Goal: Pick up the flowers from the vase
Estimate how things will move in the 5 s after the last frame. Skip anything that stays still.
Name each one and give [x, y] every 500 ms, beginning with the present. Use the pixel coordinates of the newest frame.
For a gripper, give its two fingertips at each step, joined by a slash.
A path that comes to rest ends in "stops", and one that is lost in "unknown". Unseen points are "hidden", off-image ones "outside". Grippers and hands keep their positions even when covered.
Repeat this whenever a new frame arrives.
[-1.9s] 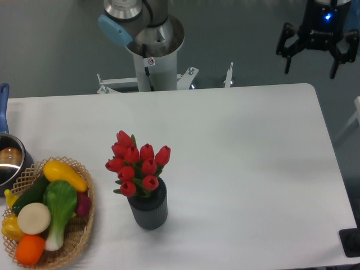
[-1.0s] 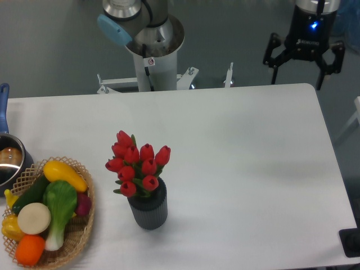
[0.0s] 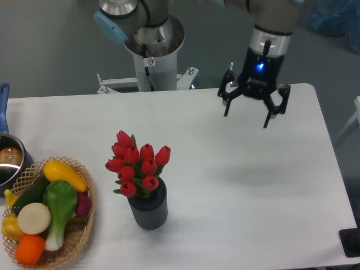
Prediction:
gripper: [261, 125]/[225, 115] [230, 149]/[199, 133] [209, 167]/[183, 145] [180, 177]/[158, 153] [170, 182]/[148, 157] [166, 184]/[144, 158] [161, 188]/[139, 161] [158, 192]/[137, 164] [155, 194]/[134, 165] [153, 193]/[134, 168] [144, 188]/[136, 177]

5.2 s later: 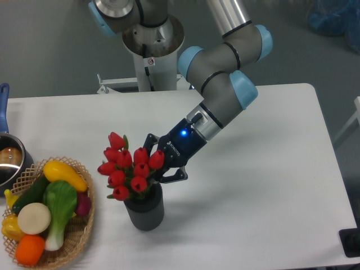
red tulip bouquet: [132, 170] [133, 166] [134, 163] [136, 159] [137, 149] [138, 135] [142, 118] [186, 105] [251, 93] [302, 85] [303, 87]
gripper: [143, 187]/[136, 178] [141, 185]/[135, 177] [138, 181]/[131, 172] [144, 177]/[137, 168] [146, 170]/[137, 160] [146, 156]/[137, 147] [152, 138]/[141, 129] [175, 121]/[163, 112] [270, 107]/[257, 103] [320, 92]/[305, 90] [321, 96]/[308, 93]

